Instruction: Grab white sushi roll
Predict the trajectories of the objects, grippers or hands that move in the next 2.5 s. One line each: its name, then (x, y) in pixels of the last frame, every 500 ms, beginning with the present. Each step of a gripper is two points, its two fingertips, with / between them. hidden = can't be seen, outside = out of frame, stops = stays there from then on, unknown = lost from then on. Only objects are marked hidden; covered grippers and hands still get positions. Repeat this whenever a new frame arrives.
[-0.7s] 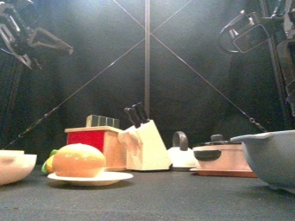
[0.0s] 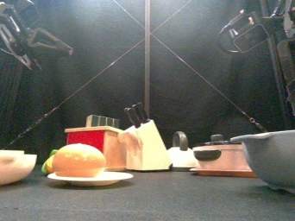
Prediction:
right gripper: (293, 114)/(293, 127) (272, 95)/(283, 109) (243, 80)/(254, 95) (250, 87)/(262, 104) (275, 127)/(289, 142) (287, 150)/(293, 162)

